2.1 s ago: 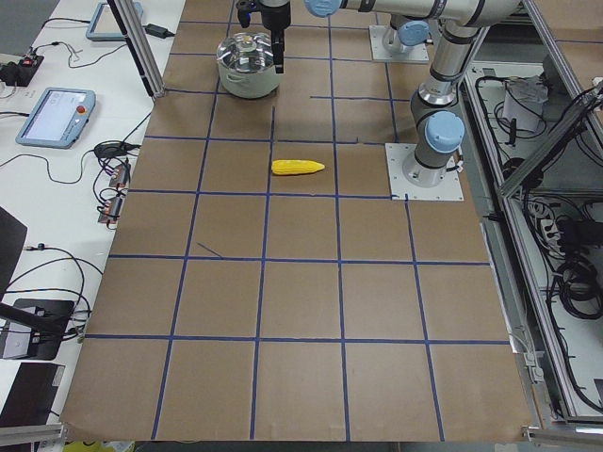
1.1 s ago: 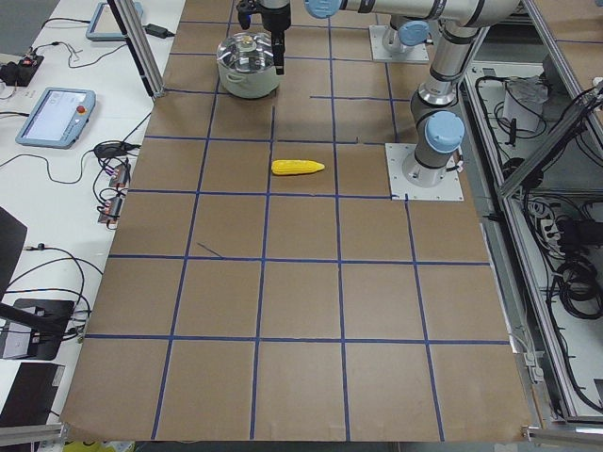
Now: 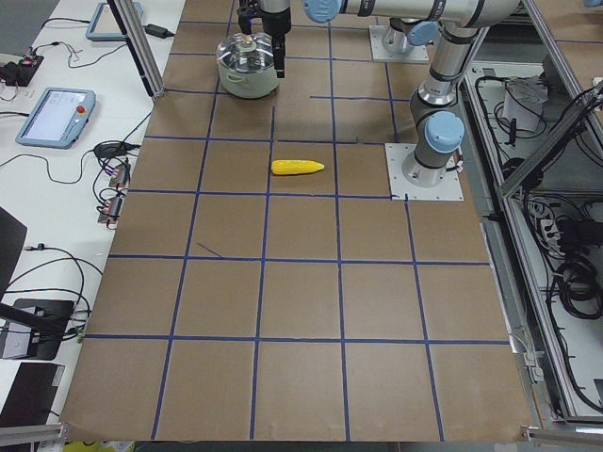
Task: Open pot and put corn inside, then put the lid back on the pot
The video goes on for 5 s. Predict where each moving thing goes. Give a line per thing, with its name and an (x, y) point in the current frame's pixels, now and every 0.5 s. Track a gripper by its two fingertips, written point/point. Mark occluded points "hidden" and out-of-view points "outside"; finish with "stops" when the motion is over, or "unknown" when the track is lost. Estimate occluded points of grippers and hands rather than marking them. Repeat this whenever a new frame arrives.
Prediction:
glass pot lid: (248, 51) (248, 51) (248, 51) (248, 51) (248, 49) (248, 34) (254, 22) (266, 13) (279, 5) (286, 0) (286, 0)
robot's left gripper: (281, 78)/(281, 59) (281, 79)/(281, 59) (281, 79)/(281, 60) (281, 79)/(281, 60) (281, 79)/(281, 60) (281, 79)/(281, 60) (283, 83)/(284, 64) (277, 121)/(279, 101) (284, 161)/(285, 142) (288, 176)/(289, 157) (291, 172)/(292, 163)
robot's right gripper: (250, 35)/(249, 22) (247, 42)/(246, 29) (247, 48)/(246, 34) (249, 52)/(247, 38) (249, 51)/(247, 42) (246, 39)/(245, 31) (259, 8)/(258, 1) outside stops

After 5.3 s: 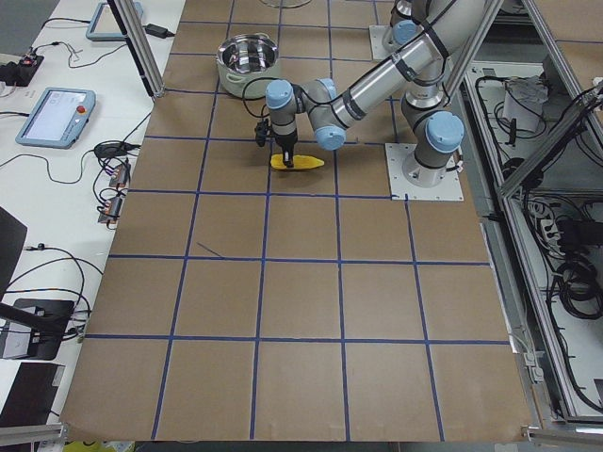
glass pot lid: (285, 0) hidden hidden hidden hidden hidden hidden hidden (279, 7) (264, 21) (249, 39)
yellow corn cob: (296, 162) (281, 125) (266, 88) (250, 52) (250, 53) (250, 56) (249, 59) (249, 63) (248, 67) stops
robot's left gripper: (291, 167)/(291, 160) (276, 126)/(277, 121) (258, 80)/(259, 75) (244, 55)/(245, 51) (243, 54)/(243, 50) (243, 60)/(244, 56) (243, 64)/(245, 52) (241, 61)/(244, 45) (241, 60)/(244, 43) (258, 66)/(262, 47) (279, 77)/(280, 57)
robot's right gripper: outside outside outside outside outside outside outside outside outside (264, 16)/(263, 9) (251, 38)/(249, 30)

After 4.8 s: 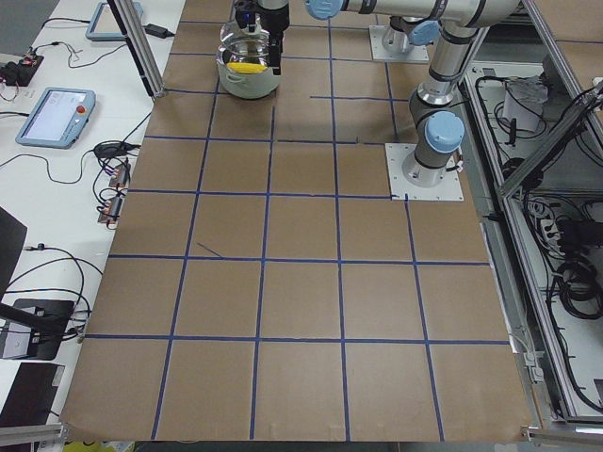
glass pot lid: (250, 36) (248, 46) stops
robot's right gripper: (253, 32)/(252, 24) (249, 46)/(247, 38) (249, 51)/(247, 42) (249, 50)/(247, 42) (250, 51)/(247, 43) (249, 48)/(246, 41) (248, 48)/(246, 40) (246, 45)/(243, 31) (257, 15)/(255, 0) outside outside

